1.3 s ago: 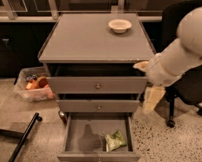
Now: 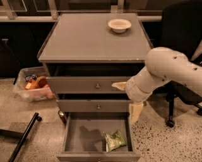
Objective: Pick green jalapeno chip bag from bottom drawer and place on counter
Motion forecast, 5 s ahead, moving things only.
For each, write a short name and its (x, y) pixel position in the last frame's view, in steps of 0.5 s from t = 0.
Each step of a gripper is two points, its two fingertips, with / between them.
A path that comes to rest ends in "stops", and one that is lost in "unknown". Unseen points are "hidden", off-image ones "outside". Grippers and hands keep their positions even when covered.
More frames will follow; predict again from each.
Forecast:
robot gripper with yellow fingers: (112, 85)/(133, 123) (106, 99)/(129, 130) (105, 106)/(127, 134) (105, 110)/(128, 136) (107, 113)/(129, 137) (110, 116)/(130, 137) (112, 119)/(130, 139) (113, 122)/(130, 142) (113, 124)/(128, 145) (113, 124)/(126, 146) (113, 125)/(124, 147)

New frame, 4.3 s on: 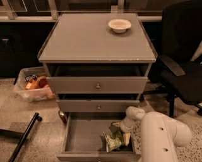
green jalapeno chip bag: (114, 141) (114, 141) (114, 141) (113, 141) (112, 139) (112, 138) (112, 137) (112, 135) (113, 131) (116, 130) (117, 128)
robot gripper with yellow fingers: (113, 124)/(127, 146) (113, 125)/(125, 147) (112, 126)/(123, 149) (111, 129)/(120, 147) (112, 134)/(116, 143) (111, 134)/(115, 141) (111, 133)/(115, 140) (112, 130)/(116, 137) (115, 127)/(118, 133) (117, 126)/(121, 133) (118, 124)/(122, 130)

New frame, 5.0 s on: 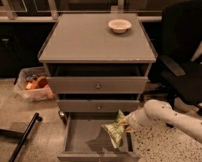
green jalapeno chip bag: (117, 128) (115, 119) (113, 111) (110, 98) (107, 86) (107, 76) (111, 64) (115, 45) (116, 36) (116, 32) (114, 36)
robot gripper with yellow fingers: (118, 124)/(122, 130) (116, 115)/(121, 122) (114, 106)/(120, 114) (111, 94)/(118, 101) (110, 80)/(117, 89) (110, 70)/(117, 80) (114, 58)/(121, 69) (118, 40)/(123, 52) (119, 32)/(122, 43) (119, 28)/(121, 39) (119, 32)/(119, 43)

